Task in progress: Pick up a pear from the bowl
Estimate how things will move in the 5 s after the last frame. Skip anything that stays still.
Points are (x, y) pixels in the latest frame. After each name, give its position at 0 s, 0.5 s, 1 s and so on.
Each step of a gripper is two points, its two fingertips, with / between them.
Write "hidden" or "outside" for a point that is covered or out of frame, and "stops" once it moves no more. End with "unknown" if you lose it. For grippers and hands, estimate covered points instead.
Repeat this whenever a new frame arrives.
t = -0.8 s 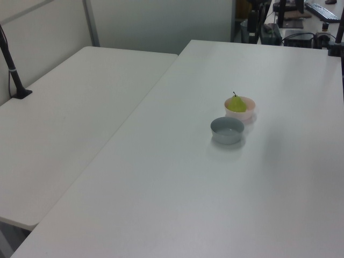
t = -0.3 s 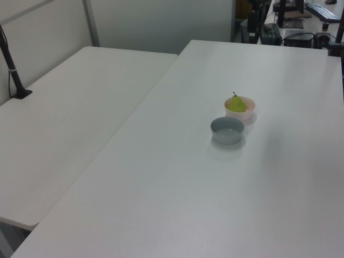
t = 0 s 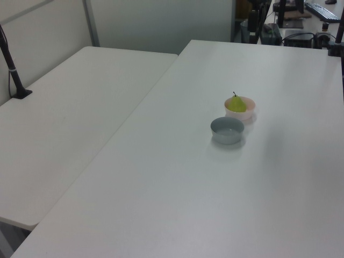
gripper: (259, 31)/(253, 42) (258, 35)/(252, 45) (256, 47)/(249, 58) (253, 63)/(248, 75) (246, 79)/(242, 91) (243, 88)/(239, 101) (240, 93)/(236, 105) (239, 98)/(236, 108) (239, 100)/(236, 110) stops

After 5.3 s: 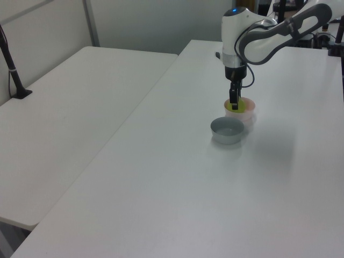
green pear: (236, 106) (237, 94) (237, 80) (242, 72) (242, 71) (241, 78) (241, 84) stops
gripper: (238, 99)/(235, 109) (240, 86)/(237, 96) (239, 73)/(236, 82) (246, 65)/(242, 73) (245, 63)/(241, 71) (243, 72)/(239, 80) (244, 78)/(240, 86) (245, 76)/(239, 87) (244, 65)/(238, 76) (241, 55)/(235, 66) (235, 57)/(230, 69)

